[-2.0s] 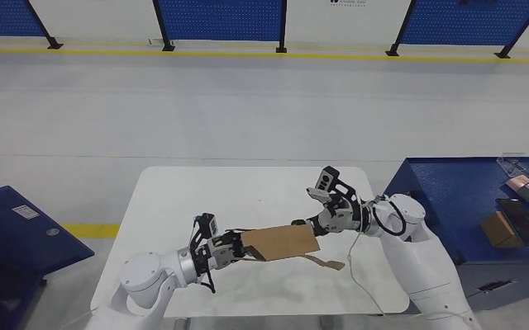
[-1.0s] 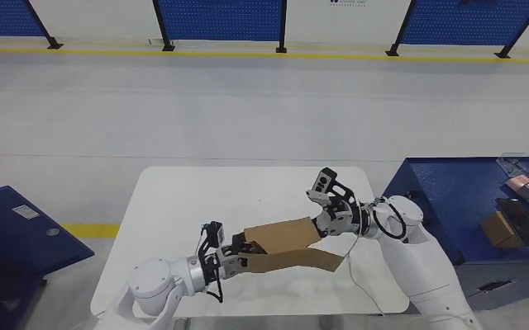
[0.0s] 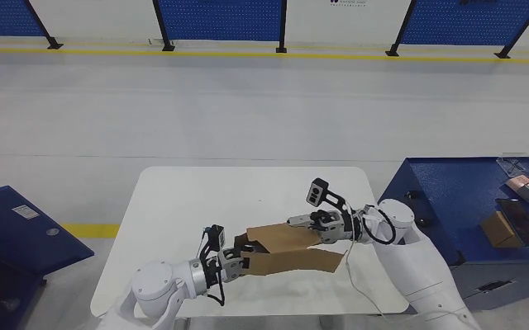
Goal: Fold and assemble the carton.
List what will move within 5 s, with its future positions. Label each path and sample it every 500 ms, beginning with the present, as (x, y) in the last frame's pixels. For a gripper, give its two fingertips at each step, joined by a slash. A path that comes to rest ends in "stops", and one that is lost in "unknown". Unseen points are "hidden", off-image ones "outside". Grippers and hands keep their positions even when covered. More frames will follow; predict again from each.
brown cardboard carton: (288, 250) (288, 245) (292, 222) (297, 238) (293, 247) (291, 252) (303, 234) (314, 220) (322, 223) stops
robot's left gripper: (270, 249)/(270, 248) (270, 249)/(270, 248) (248, 252)/(237, 211) (239, 240)/(216, 216) (264, 249)/(257, 229) (268, 250)/(259, 232) (269, 248)/(262, 229) (254, 247)/(242, 224) (261, 248)/(268, 229) (268, 256)/(279, 236) (269, 256)/(264, 226)
robot's right gripper: (289, 217)/(283, 237) (285, 226)/(285, 226) (292, 211)/(292, 211) (297, 229)/(297, 230) (295, 241)/(295, 242) (288, 247)/(288, 247) (290, 239)/(290, 240) (320, 207)/(320, 207) (320, 218)/(320, 219) (332, 209)/(332, 210) (330, 201)/(330, 202)

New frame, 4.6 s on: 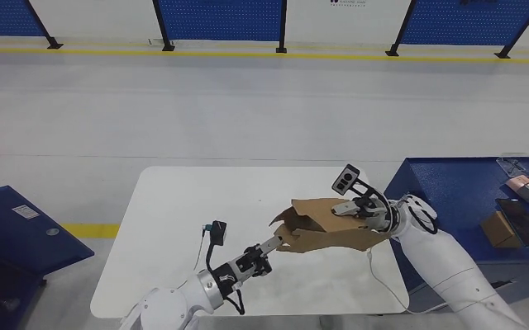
brown cardboard carton: (327, 225) (323, 226) (318, 226) (317, 227) (318, 232) (317, 233) (319, 229) (321, 224) (322, 221) (321, 223) (318, 223)
robot's left gripper: (270, 256)/(280, 235) (265, 251)/(257, 223) (270, 255)/(284, 236) (272, 254)/(290, 233) (275, 261)/(297, 241) (273, 254)/(292, 234) (272, 251)/(277, 232) (270, 254)/(273, 231) (267, 259)/(268, 237) (232, 226)/(255, 228) (256, 250)/(263, 228)
robot's right gripper: (332, 208)/(332, 209) (328, 197)/(328, 198) (318, 214)/(318, 215) (319, 221)/(318, 222) (318, 221)/(318, 221) (329, 208)/(328, 208) (347, 196)/(347, 196) (329, 199)/(328, 200) (332, 200)/(331, 201) (330, 204)/(329, 205) (325, 204)/(324, 205)

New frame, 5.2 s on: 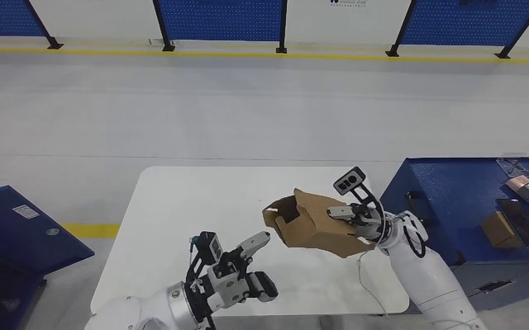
brown cardboard carton: (317, 223) (318, 224) (319, 226) (322, 216) (318, 222) (319, 230) (327, 222) (336, 215) (334, 220) (333, 222) (330, 229)
robot's left gripper: (277, 279)/(265, 230) (290, 292)/(294, 238) (295, 285)/(296, 231) (287, 273)/(270, 228) (306, 288)/(299, 227) (313, 287)/(311, 224) (321, 289)/(313, 224) (313, 284)/(300, 220) (312, 283)/(302, 215) stops
robot's right gripper: (328, 209)/(327, 210) (318, 222)/(318, 222) (328, 211)/(327, 212) (334, 196)/(333, 197) (323, 209)/(322, 209) (326, 213)/(326, 213) (336, 200)/(335, 201) (343, 189)/(343, 190) (341, 197)/(341, 198) (341, 199)/(340, 199) (334, 204)/(334, 205)

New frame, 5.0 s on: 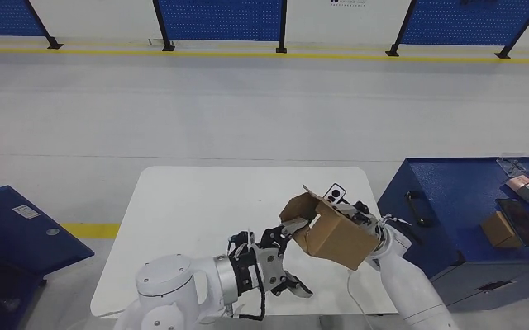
brown cardboard carton: (330, 229) (322, 227) (317, 221) (317, 221) (317, 221) (319, 223) (322, 227) (321, 228) (318, 226) (320, 224) (325, 222)
robot's left gripper: (310, 282)/(304, 213) (314, 276)/(307, 210) (316, 268)/(307, 201) (316, 268)/(307, 201) (316, 268)/(307, 201) (316, 268)/(307, 201) (303, 256)/(301, 197) (296, 258)/(292, 198) (297, 261)/(293, 199) (296, 256)/(289, 192) (299, 240)/(287, 178)
robot's right gripper: (334, 204)/(334, 205) (326, 206)/(325, 207) (319, 203)/(318, 204) (319, 203)/(318, 204) (319, 203)/(318, 204) (326, 199)/(325, 200) (324, 211)/(324, 211) (323, 212)/(323, 213) (318, 212)/(318, 212) (326, 204)/(325, 205) (328, 205)/(327, 206)

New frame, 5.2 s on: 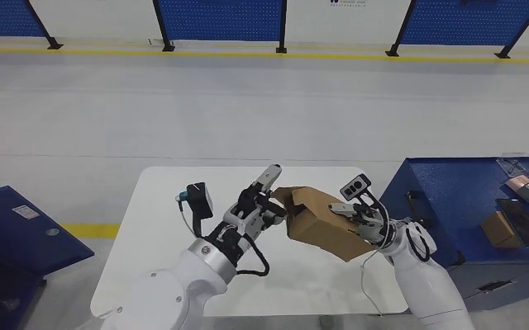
brown cardboard carton: (326, 222) (326, 220) (326, 218) (326, 218) (328, 221) (331, 223) (335, 226) (336, 226) (348, 219) (347, 222) (343, 224)
robot's left gripper: (277, 201)/(275, 162) (272, 181)/(272, 181) (277, 191)/(297, 181) (284, 193)/(299, 187) (300, 197)/(310, 194) (300, 197)/(311, 193) (248, 178)/(273, 161) (251, 202)/(298, 188) (261, 215)/(306, 207) (270, 221)/(317, 214) (265, 221)/(319, 207)
robot's right gripper: (329, 204)/(329, 204) (336, 201)/(335, 201) (333, 205)/(332, 205) (333, 205)/(332, 205) (330, 208)/(329, 209) (332, 209)/(332, 210) (343, 205)/(342, 206) (343, 204)/(343, 205) (358, 196)/(357, 196) (355, 198)/(354, 199) (348, 201)/(347, 201)

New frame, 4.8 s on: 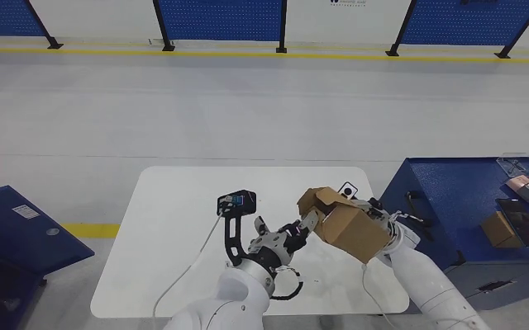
brown cardboard carton: (345, 223) (340, 225) (340, 226) (341, 228) (345, 230) (345, 232) (344, 231) (344, 230) (339, 229) (313, 225) (293, 222)
robot's left gripper: (268, 221)/(320, 211) (267, 219)/(320, 203) (269, 212)/(321, 194) (248, 214)/(296, 192) (264, 228)/(316, 213) (274, 234)/(329, 222) (269, 228)/(324, 213) (264, 229)/(317, 214) (263, 226)/(315, 209) (230, 204)/(262, 169) (231, 204)/(263, 170)
robot's right gripper: (351, 200)/(350, 200) (345, 202)/(344, 203) (345, 204)/(345, 205) (347, 205)/(346, 206) (345, 206)/(344, 207) (345, 207)/(344, 207) (345, 206)/(344, 207) (343, 205)/(342, 206) (344, 205)/(344, 206) (299, 187)/(299, 188) (282, 207)/(282, 208)

